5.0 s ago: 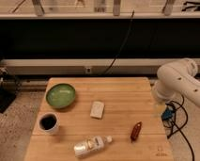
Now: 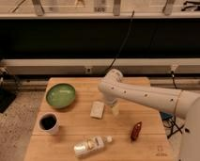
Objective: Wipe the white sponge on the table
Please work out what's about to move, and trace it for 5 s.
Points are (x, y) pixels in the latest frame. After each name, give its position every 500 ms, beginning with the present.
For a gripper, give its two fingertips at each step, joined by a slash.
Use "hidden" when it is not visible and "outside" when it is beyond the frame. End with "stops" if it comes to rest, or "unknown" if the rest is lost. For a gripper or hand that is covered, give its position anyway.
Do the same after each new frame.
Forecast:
robot's right gripper: (115, 116)/(101, 101) (114, 116)/(99, 102) (113, 116)/(98, 103) (112, 115)/(96, 104) (112, 115)/(95, 104) (111, 115)/(95, 105) (111, 115)/(95, 105) (111, 115)/(94, 105) (111, 115)/(94, 105) (110, 115)/(93, 106) (110, 115)/(93, 107)

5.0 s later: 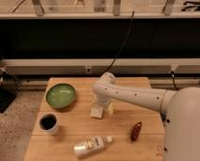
white sponge: (97, 110) (100, 110) (102, 109) (104, 109) (107, 108) (109, 108) (111, 108) (114, 107) (116, 107) (118, 106) (121, 106)
robot's right gripper: (110, 115)/(93, 107) (110, 116)/(92, 107) (109, 116)/(93, 108) (107, 116)/(95, 110) (104, 113)/(101, 112) (106, 112)/(104, 111) (109, 111)/(108, 110) (112, 109)/(111, 108) (116, 108)/(114, 107) (119, 107)/(117, 106) (122, 107)/(121, 106)

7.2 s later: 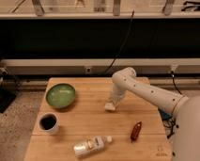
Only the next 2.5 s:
white sponge: (111, 104) (115, 110) (124, 111) (128, 107) (122, 102) (116, 100)
robot's right gripper: (112, 107)/(110, 106) (116, 112)/(115, 111) (127, 113)/(125, 112) (130, 108)/(129, 107) (124, 103)/(122, 102) (117, 102)/(116, 101)

